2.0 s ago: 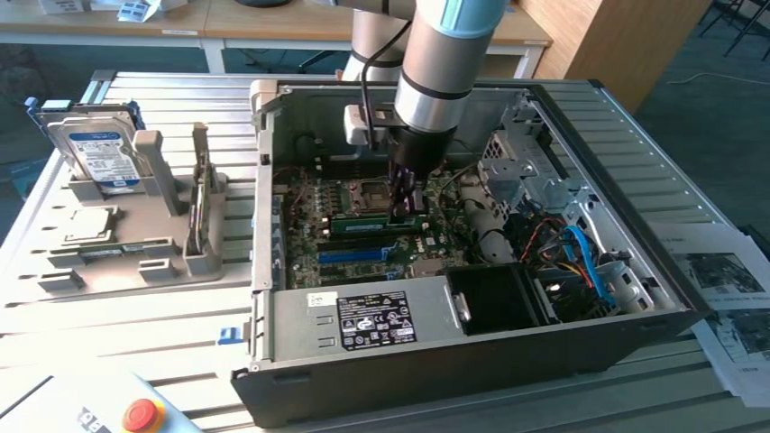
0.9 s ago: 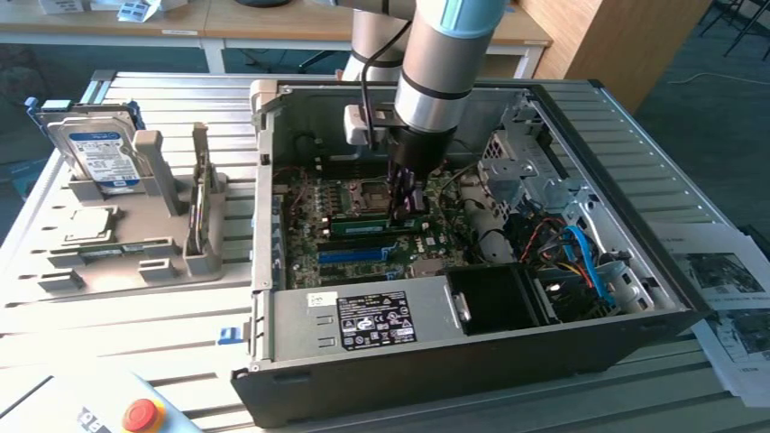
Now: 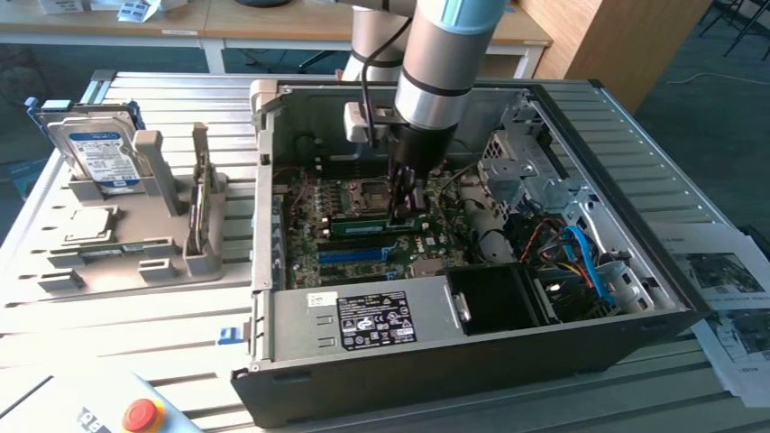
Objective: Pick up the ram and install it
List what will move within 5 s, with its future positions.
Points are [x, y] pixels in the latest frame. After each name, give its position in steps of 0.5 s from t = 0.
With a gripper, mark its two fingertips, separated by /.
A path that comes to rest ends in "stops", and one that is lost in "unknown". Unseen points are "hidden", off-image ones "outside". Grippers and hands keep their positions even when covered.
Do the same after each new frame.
gripper: [394, 214]/[396, 222] [395, 212]/[397, 220] [396, 208]/[398, 215] [397, 203]/[399, 211] [398, 198]/[400, 206] [400, 193]/[402, 201] [401, 188]/[403, 196] [402, 183]/[404, 191] [404, 177]/[406, 186] [405, 172]/[407, 180] [406, 166]/[409, 174]

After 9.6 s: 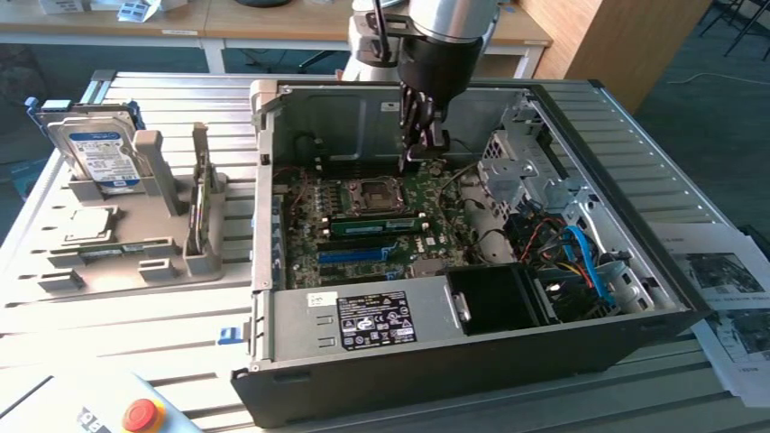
gripper: [408, 168]/[408, 169] [410, 168]/[411, 168] [414, 168]/[414, 168] [419, 168]/[419, 168] [424, 168]/[424, 168] [429, 168]/[429, 168] [430, 167]/[430, 168] [430, 168]/[430, 168] [430, 169]/[430, 169] stops

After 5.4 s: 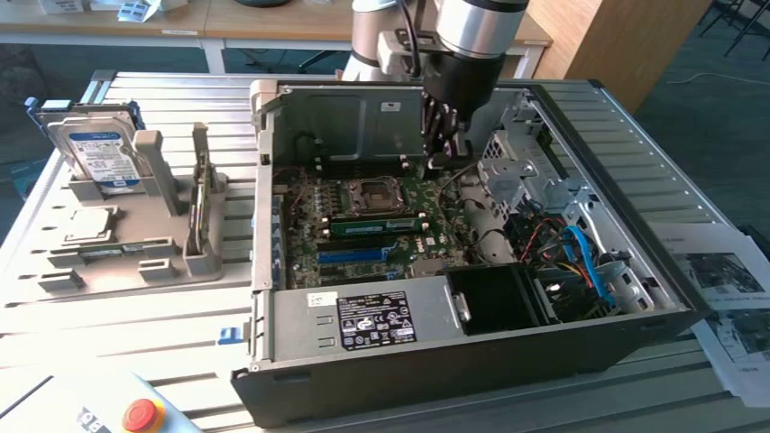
gripper: [428, 175]/[428, 175] [427, 178]/[428, 178] [427, 180]/[427, 181] [426, 184]/[426, 184] [425, 187]/[425, 188] [424, 191]/[424, 191] [423, 194]/[424, 194] [423, 196]/[423, 196] [422, 199]/[422, 199] stops

